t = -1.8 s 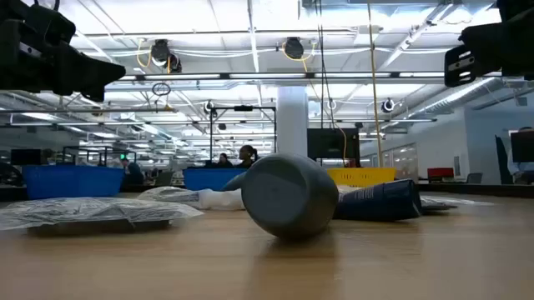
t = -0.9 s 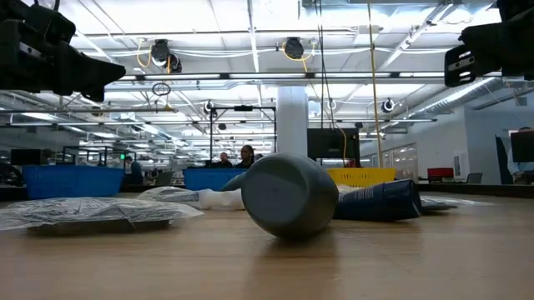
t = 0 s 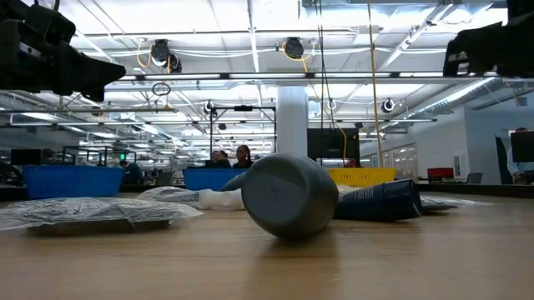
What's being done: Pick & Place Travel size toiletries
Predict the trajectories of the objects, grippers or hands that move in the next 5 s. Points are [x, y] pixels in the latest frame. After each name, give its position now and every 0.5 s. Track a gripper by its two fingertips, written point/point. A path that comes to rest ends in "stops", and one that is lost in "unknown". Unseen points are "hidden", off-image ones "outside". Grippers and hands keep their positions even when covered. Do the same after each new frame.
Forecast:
small white printed packet: [194, 199] [194, 199] [194, 199] [194, 199] [194, 199] [194, 199] [194, 199] [193, 178] [193, 147] hidden hidden
robot's left gripper: [124, 69]/[124, 69] [124, 69]/[124, 69] [125, 58]/[124, 58] [136, 56]/[135, 56] [164, 115]/[163, 115] [210, 141]/[209, 141] [217, 203]/[202, 210] [216, 200]/[213, 201] [167, 145]/[171, 147] [99, 152]/[104, 155] [92, 180]/[100, 183]
robot's right gripper: [459, 58]/[459, 58] [444, 30]/[444, 30] [447, 11]/[447, 11] [378, 100]/[378, 100] [370, 110]/[370, 110] [335, 157]/[335, 157] [337, 175]/[337, 175] stops

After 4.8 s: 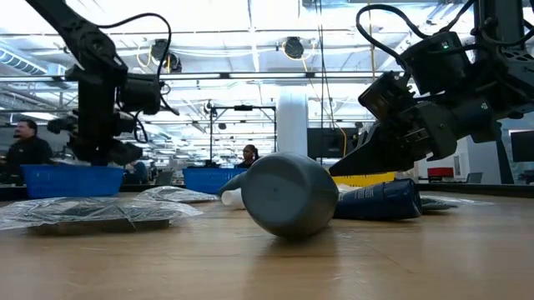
dark item in clear plastic wrap: [177, 196] [177, 196] [177, 196] [177, 196] [177, 196] [181, 196] [184, 177] [203, 136] [218, 148] [218, 166] [220, 168]
blue plastic basket: [73, 182] [77, 182] [81, 182] stops
robot's left gripper: [92, 174]/[98, 177] [90, 181]/[103, 187] [126, 156]/[140, 157] [173, 151]/[184, 145] [167, 198]/[188, 185] [178, 201]/[179, 201] [184, 160]/[184, 160] [195, 116]/[195, 116] [221, 133]/[221, 133] [228, 153]/[228, 155] [230, 142]/[229, 158]

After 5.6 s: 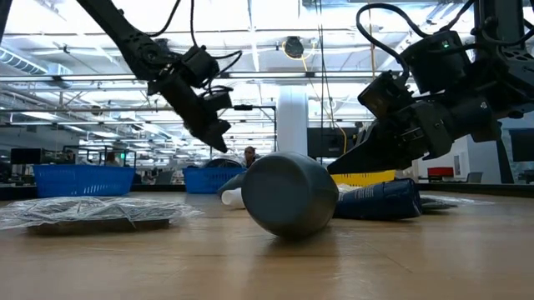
robot's left gripper: [227, 150]/[227, 150] [219, 154]/[226, 157] [222, 158]/[224, 158] [213, 148]/[213, 148] [221, 166]/[221, 168] [223, 144]/[227, 152] [222, 160]/[225, 160] [237, 147]/[237, 147] [248, 145]/[249, 145] [191, 160]/[192, 160] [181, 181]/[182, 181]
robot's right gripper: [334, 173]/[334, 173] [334, 173]/[334, 173] [334, 173]/[334, 173] [334, 173]/[334, 173] [334, 173]/[334, 173] [333, 173]/[333, 173] [333, 173]/[333, 173] [334, 173]/[334, 173] [322, 163]/[322, 164] [265, 148]/[271, 151] [233, 179]/[252, 179]

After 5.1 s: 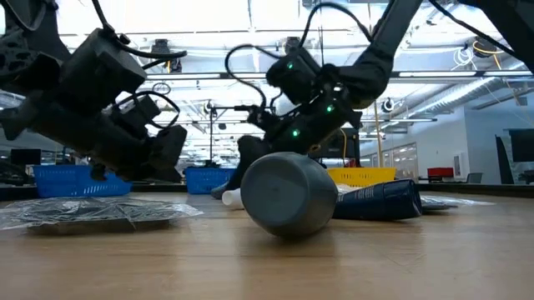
small gray bottle: [236, 187] [260, 159] [294, 145] [344, 153] hidden hidden hidden hidden hidden hidden hidden
robot's left gripper: [182, 181]/[182, 181] [185, 179]/[185, 179] [186, 180]/[186, 180] [188, 178]/[188, 178] [187, 178]/[189, 178] [187, 178]/[189, 178] [187, 179]/[188, 178] [209, 154]/[210, 153] [271, 145]/[276, 142] [265, 147]/[282, 125] [285, 170]/[311, 160]
robot's right gripper: [240, 190]/[259, 187] [246, 186]/[256, 184] [320, 129]/[326, 122] [362, 148]/[365, 140] [358, 166]/[359, 156] [358, 142]/[361, 129] [308, 128]/[313, 127] [345, 126]/[338, 134] [369, 143]/[362, 149] [372, 142]/[364, 148] [374, 145]/[366, 152]

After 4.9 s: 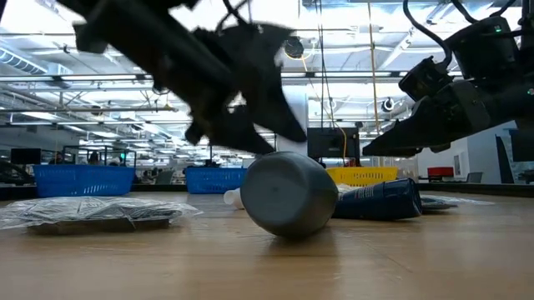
tube with white cap: [267, 198] [268, 198] [280, 192] [270, 197] hidden [300, 127] hidden hidden hidden hidden hidden
robot's left gripper: [280, 155]/[307, 142] [294, 193]/[315, 188] [296, 196]/[314, 195] [290, 203]/[314, 202] [299, 195]/[308, 194] [257, 101]/[266, 88] outside outside outside outside outside
robot's right gripper: [374, 145]/[366, 152] [377, 146]/[369, 153] [382, 156]/[373, 160] stops

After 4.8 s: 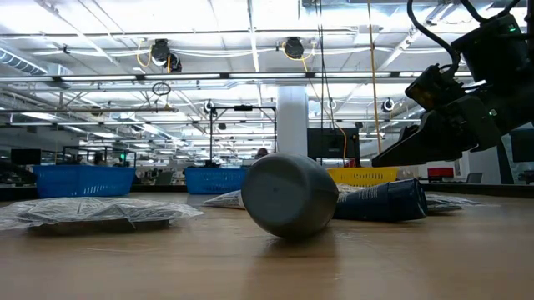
white printed sachet: [235, 200] [235, 200] [235, 200] [235, 200] [235, 200] [235, 200] [235, 200] [233, 195] [223, 169] [217, 153] hidden
robot's left gripper: outside outside [97, 41]/[103, 23] [178, 105]/[185, 96] [254, 144]/[259, 137] [264, 176]/[254, 181] [259, 212]/[242, 218] [261, 211]/[255, 212] [262, 191]/[263, 191] [185, 136]/[187, 137] [119, 141]/[122, 143]

